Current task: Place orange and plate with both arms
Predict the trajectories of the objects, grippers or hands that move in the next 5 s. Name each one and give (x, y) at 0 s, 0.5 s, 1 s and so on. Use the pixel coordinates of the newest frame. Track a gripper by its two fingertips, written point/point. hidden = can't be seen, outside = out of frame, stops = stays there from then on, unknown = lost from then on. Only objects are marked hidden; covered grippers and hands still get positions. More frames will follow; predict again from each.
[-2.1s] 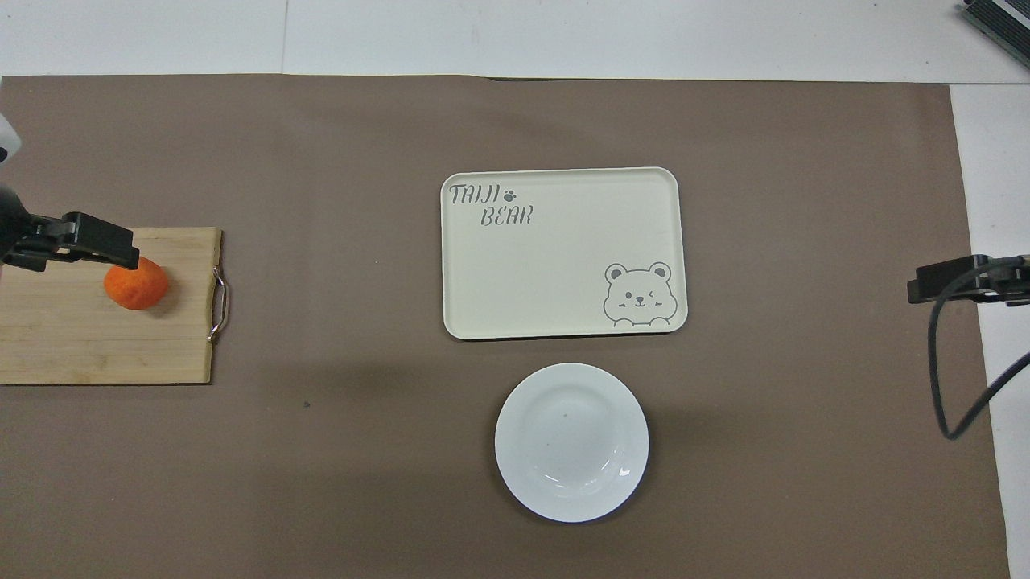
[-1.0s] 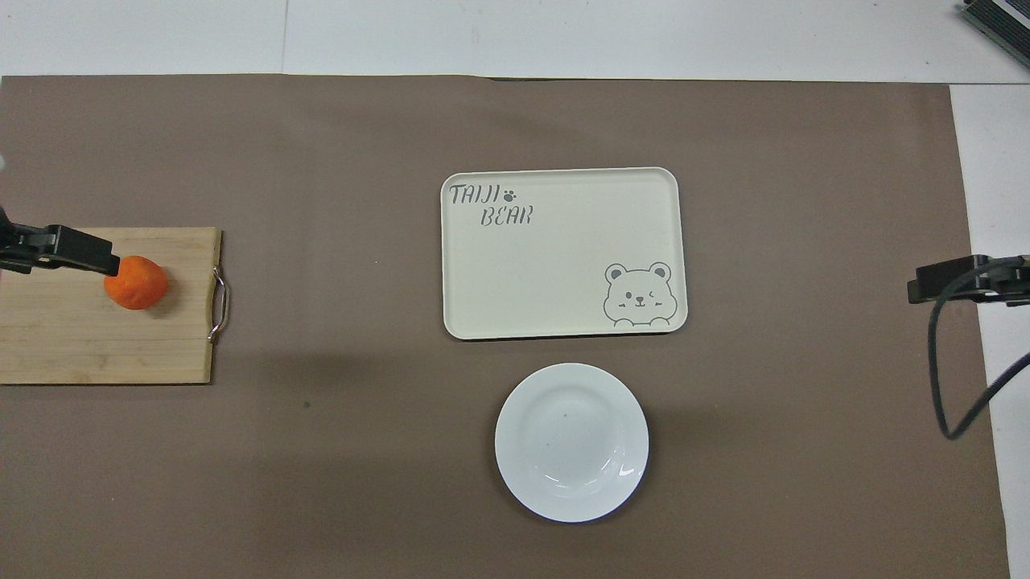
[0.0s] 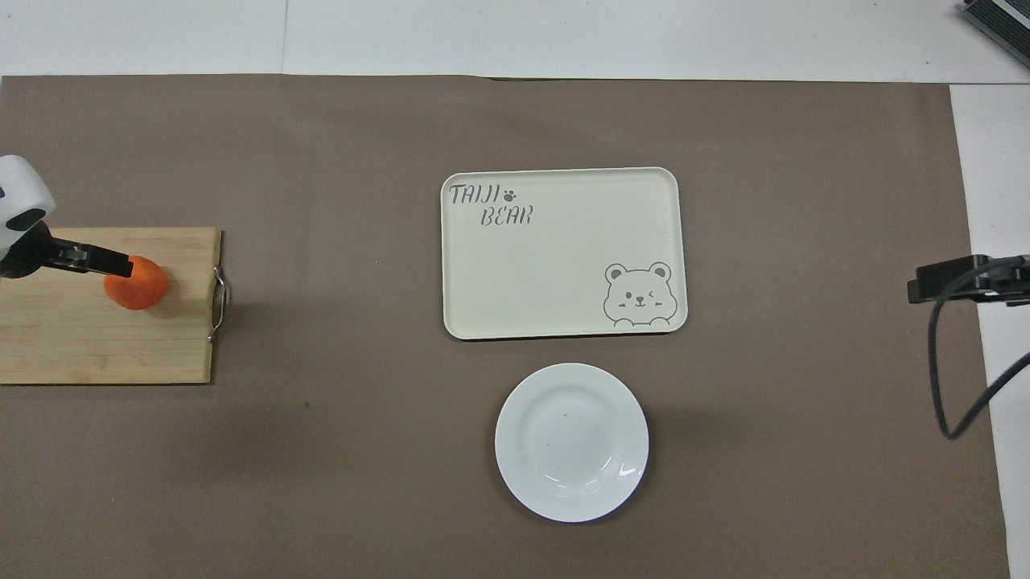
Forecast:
orange: (137, 283) (136, 283) (132, 283) (128, 282) (119, 272) (90, 246) (88, 240) (106, 249) (237, 271) (369, 304) (462, 341)
robot's left gripper: (122, 267)/(57, 259) (145, 274)/(84, 267) (157, 281)/(99, 274) (159, 285)/(110, 280) (152, 275)/(102, 270) (125, 248)/(69, 246) (122, 241)/(56, 247) (142, 249)/(69, 255) (285, 270)/(215, 275) (409, 295)/(346, 303) (500, 337)/(443, 348)

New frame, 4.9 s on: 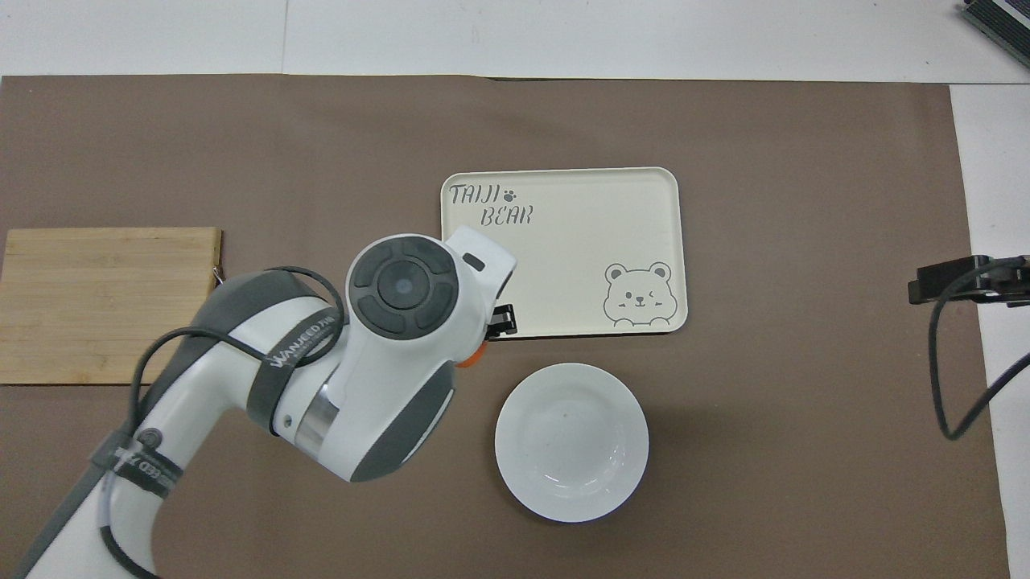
orange: (462, 341) hidden hidden hidden (546, 426) (584, 408) (569, 405) stops
robot's left gripper: (485, 328)/(428, 339) (543, 370)/(491, 382) (581, 400)/(533, 416) (585, 387)/(531, 409) (523, 320)/(463, 342) (380, 257)/(312, 267) (276, 236)/(202, 238) (167, 234)/(89, 235) (122, 272)/(38, 275) (109, 287)/(21, 296) (112, 286)/(24, 300)
robot's right gripper: (1009, 297)/(917, 293) (1009, 297)/(918, 293) (1009, 297)/(918, 293) (1009, 297)/(918, 293) (1008, 297)/(916, 294) (960, 312)/(881, 305) (861, 351)/(807, 338) (780, 375)/(742, 367) (718, 409)/(695, 403) (682, 437)/(666, 435) (656, 448)/(638, 445)

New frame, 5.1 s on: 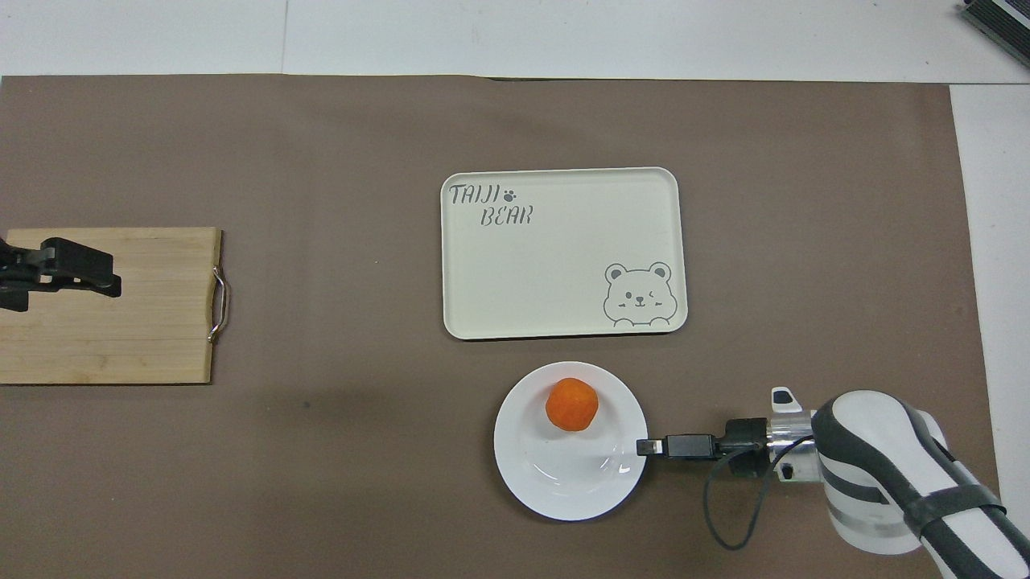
orange: (571, 404) (571, 404) (570, 404) (546, 413) (547, 432) (576, 385) (541, 310) (533, 265) (532, 236) (533, 234) (536, 246)
white plate: (571, 442) (571, 442) (570, 441) (567, 439) (563, 414) (558, 356) (550, 276) (548, 237) (552, 235) (557, 244) (559, 251)
robot's right gripper: (654, 449)/(637, 446) (646, 455)/(627, 452) (625, 454)/(617, 452) (621, 451)/(620, 451) (618, 434)/(617, 434) (616, 375)/(615, 375) (607, 297)/(606, 296) (604, 247)/(603, 246) (606, 255)/(605, 254) (608, 264)/(607, 263) (616, 272)/(606, 264)

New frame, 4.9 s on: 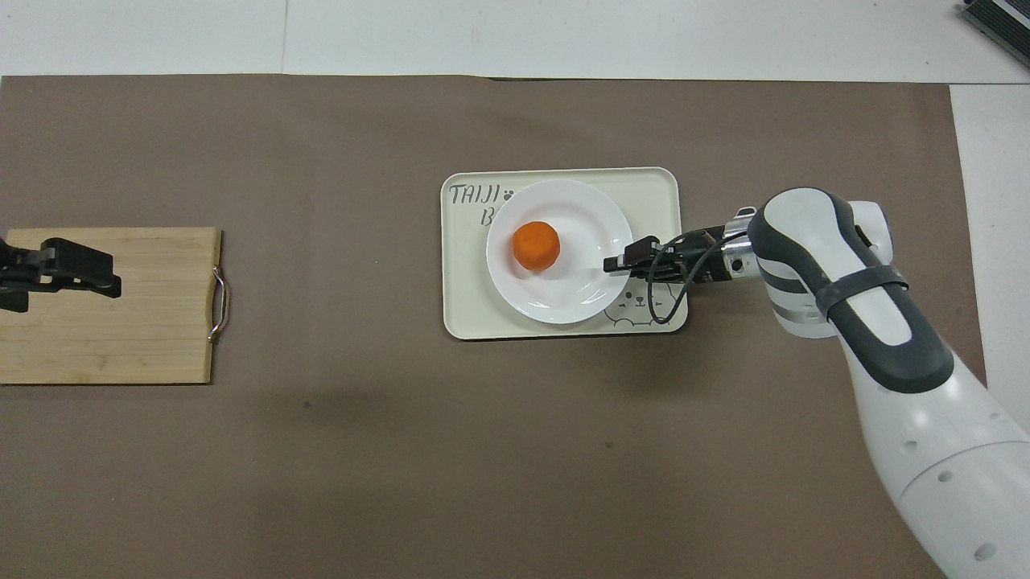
robot's right gripper: (613, 270)/(607, 266) (647, 267)/(618, 252) (713, 251)/(670, 238) (804, 265)/(744, 255) (914, 305)/(842, 295) (997, 317)/(920, 311) outside/(966, 286) outside/(938, 287) outside/(941, 299) stops

